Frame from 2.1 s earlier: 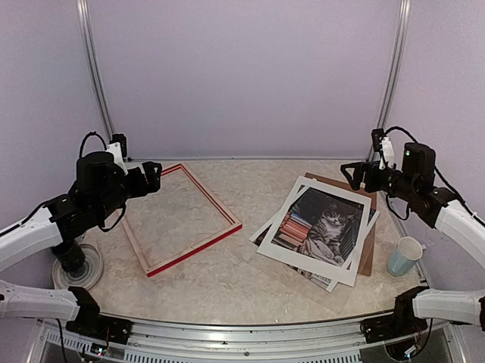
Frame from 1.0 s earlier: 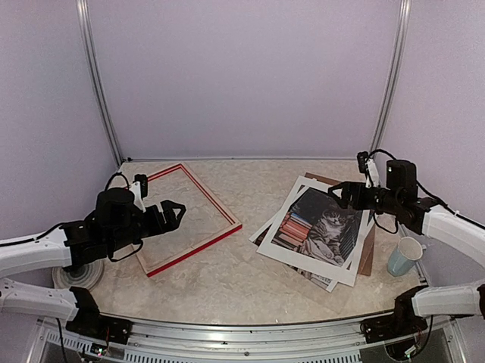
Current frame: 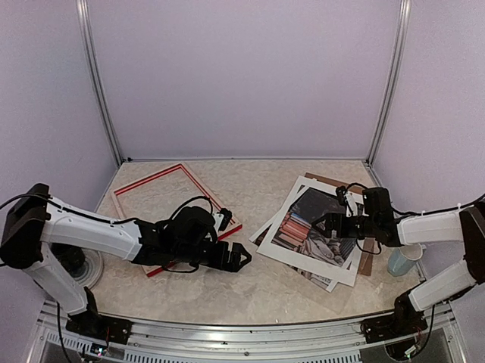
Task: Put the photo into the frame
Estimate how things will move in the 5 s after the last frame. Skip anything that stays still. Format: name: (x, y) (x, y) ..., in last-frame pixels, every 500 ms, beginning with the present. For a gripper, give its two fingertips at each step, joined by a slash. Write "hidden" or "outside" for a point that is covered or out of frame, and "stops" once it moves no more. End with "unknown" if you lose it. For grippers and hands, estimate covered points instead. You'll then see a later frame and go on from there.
clear acrylic sheet: (317, 240) (317, 240) (317, 240) (317, 240) (317, 240) (317, 239) (318, 237) (318, 237) (317, 235) (316, 231) (303, 215)
robot's left gripper: (224, 254)/(251, 259) (237, 257)/(263, 261) (239, 260)/(265, 262) (247, 260)/(272, 260) (249, 262)/(273, 258) (256, 258)/(276, 250) (261, 255)/(277, 247) (263, 257)/(273, 251) (266, 257)/(266, 257) (267, 255)/(267, 255) (259, 231)/(259, 231)
robot's right gripper: (312, 225)/(331, 225) (311, 231)/(330, 232) (310, 231)/(329, 233) (310, 230)/(329, 232) (309, 229)/(328, 230) (306, 227)/(324, 228) (306, 227)/(324, 228) (306, 226)/(324, 228) (308, 229)/(327, 230) (316, 217)/(335, 220) (324, 199)/(344, 205)

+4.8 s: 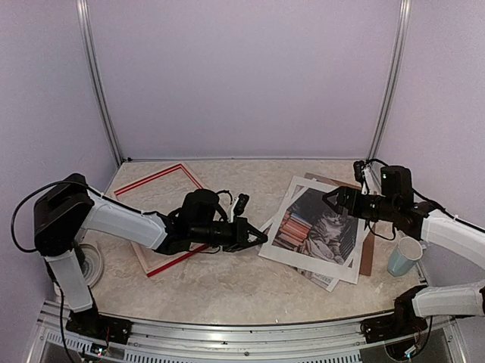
clear acrylic sheet: (312, 218) (280, 214) (239, 220) (210, 223) (200, 225) (199, 222) (199, 219) stops
robot's left gripper: (266, 239)/(266, 239) (240, 239)/(240, 239) (201, 238)/(201, 238) (176, 251)/(176, 250) (166, 262)/(169, 259) (159, 261)/(169, 252) (155, 261)/(167, 249) stops
robot's right gripper: (323, 198)/(343, 203) (322, 208)/(342, 215) (312, 212)/(328, 223) (287, 207)/(302, 218) (257, 192)/(272, 204) (249, 198)/(263, 209) (244, 199)/(255, 211) (239, 201)/(247, 214) (236, 205)/(243, 219) (236, 214)/(242, 223) (238, 219)/(239, 221)

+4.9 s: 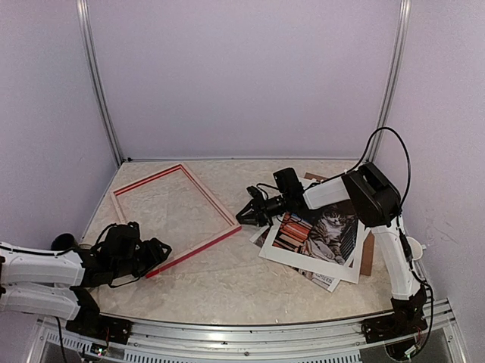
red wooden picture frame: (172, 213) (172, 214) (172, 214) (172, 214) (172, 214) (172, 214) (172, 214) (173, 215) (180, 216) (188, 223) (192, 225)
clear acrylic sheet: (199, 217) (200, 212) (241, 185) (288, 169) (302, 165) (316, 161) (330, 157) (330, 157) (330, 157) (329, 154) (315, 157)
robot's left gripper: (156, 259)/(170, 248) (155, 259)/(171, 247) (152, 231)/(174, 220) (177, 218)/(204, 213) (204, 206)/(230, 199) (210, 210)/(232, 205) (213, 214)/(230, 211) (219, 217)/(232, 215) (226, 230)/(236, 229) (231, 248)/(242, 248) (240, 258)/(250, 259)
robot's right gripper: (237, 218)/(239, 222) (237, 213)/(237, 213) (265, 185)/(265, 185) (312, 165)/(312, 165) (352, 163)/(352, 163) (356, 165)/(356, 165) (358, 162)/(358, 162) (358, 161)/(358, 161) (358, 161)/(358, 161) (358, 159)/(358, 159) (358, 156)/(358, 156)

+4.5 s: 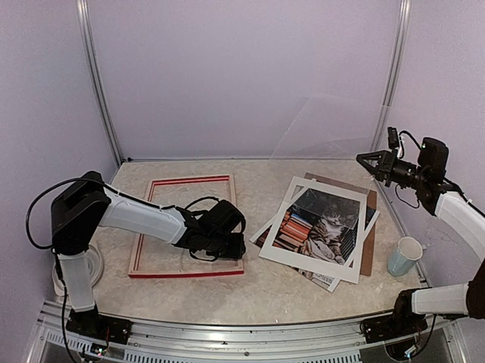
red wooden picture frame: (189, 224) (192, 225) (196, 227) stops
clear acrylic sheet: (329, 154) (314, 157) (299, 161) (283, 165) (258, 171) (228, 186) (211, 198) (204, 204) (201, 209) (198, 214) (196, 218)
robot's left gripper: (234, 251)/(244, 252) (241, 260)/(251, 261) (230, 260)/(248, 264) (187, 231)/(211, 230) (143, 214)/(169, 204) (133, 221)/(155, 206) (140, 219)/(160, 206) (142, 226)/(158, 212) (145, 227)/(157, 211) (143, 229)/(152, 211) (143, 228)/(152, 211)
robot's right gripper: (358, 158)/(358, 158) (356, 156)/(356, 156) (336, 164)/(336, 164) (315, 165)/(315, 165) (288, 163)/(288, 163) (257, 179)/(257, 179) (240, 191)/(240, 191) (234, 192)/(234, 193) (231, 197)/(231, 197) (229, 204)/(229, 204) (222, 206)/(222, 206)

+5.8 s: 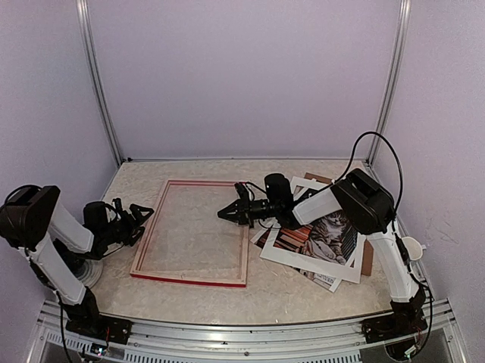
robot's right gripper: (219, 215)/(219, 215) (222, 221)/(222, 221) (223, 222)/(223, 222) (225, 225)/(225, 225) (224, 223)/(224, 223) (221, 212)/(221, 212) (219, 207)/(219, 207) (220, 217)/(220, 217) (222, 220)/(222, 220) stops

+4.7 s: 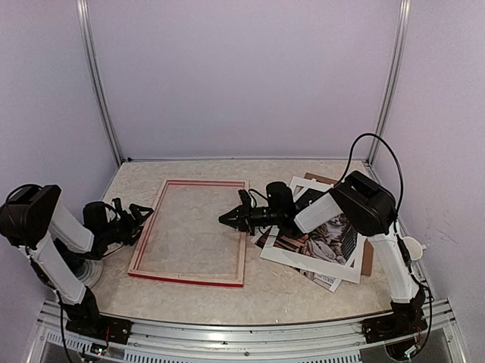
robot's right gripper: (220, 220)/(220, 220) (220, 222)/(220, 222) (220, 222)/(220, 222) (218, 219)/(218, 219) (218, 218)/(218, 218) (218, 218)/(218, 218) (219, 223)/(220, 225) (216, 220)/(218, 223) (216, 221)/(219, 228) (212, 220)/(219, 230) (210, 220)/(221, 230)

